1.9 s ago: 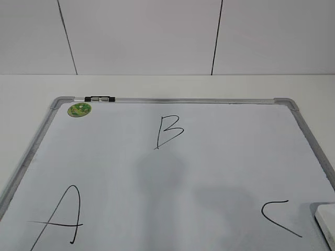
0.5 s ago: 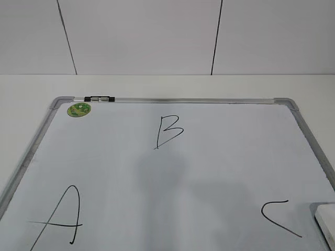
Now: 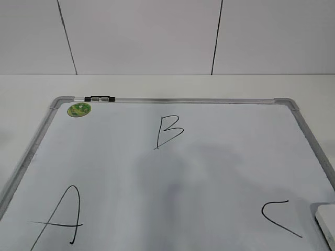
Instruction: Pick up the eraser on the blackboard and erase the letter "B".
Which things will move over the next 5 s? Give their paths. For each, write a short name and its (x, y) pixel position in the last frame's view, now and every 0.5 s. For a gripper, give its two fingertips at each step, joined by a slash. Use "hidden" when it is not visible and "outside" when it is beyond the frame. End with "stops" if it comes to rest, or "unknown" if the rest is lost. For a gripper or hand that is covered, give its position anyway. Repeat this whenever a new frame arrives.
robot's left gripper: outside outside (34, 119)/(46, 119) (46, 139)/(57, 139) (48, 142)/(56, 143) (52, 143)/(54, 143) stops

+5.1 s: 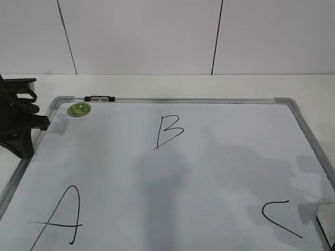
white board eraser: (334, 236) (334, 236) (334, 218) (329, 194) (298, 158) (240, 135) (199, 127) (176, 135) (153, 144) (148, 141) (162, 131)
robot's right gripper: outside outside outside (332, 199)/outside (281, 159)/(313, 158) (211, 133)/(237, 128) (187, 128)/(209, 124) (176, 132)/(199, 130) (129, 151)/(153, 144) (131, 144)/(155, 138) (177, 121)/(199, 118)

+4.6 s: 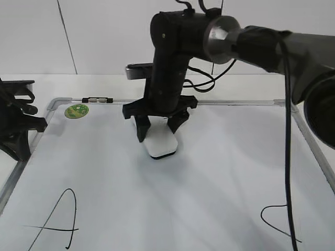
white board eraser: (156, 135) (165, 130) (170, 127) (138, 145) (197, 114) (202, 98) (250, 111) (305, 146) (316, 156) (313, 156) (311, 158)
robot's right gripper: (142, 137)/(165, 132) (186, 118)/(207, 116) (148, 134)/(170, 128) (125, 147)/(148, 138) (186, 117)/(207, 113) (184, 105)/(206, 102) (230, 104)/(257, 102) (294, 159)/(323, 162) (301, 158)/(329, 161) (298, 159)/(325, 161) (298, 161)/(325, 163)

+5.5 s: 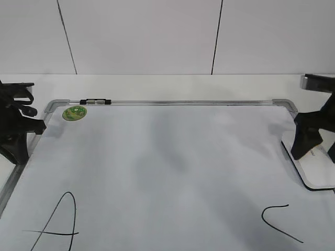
robot's left gripper: (49, 149)/(51, 149) (47, 148)/(53, 149) (37, 134)/(55, 135) (20, 130)/(38, 131) outside/(11, 104) outside outside stops
robot's right gripper: (296, 159)/(329, 162) (297, 125)/(330, 129) (314, 97)/outside outside outside outside stops

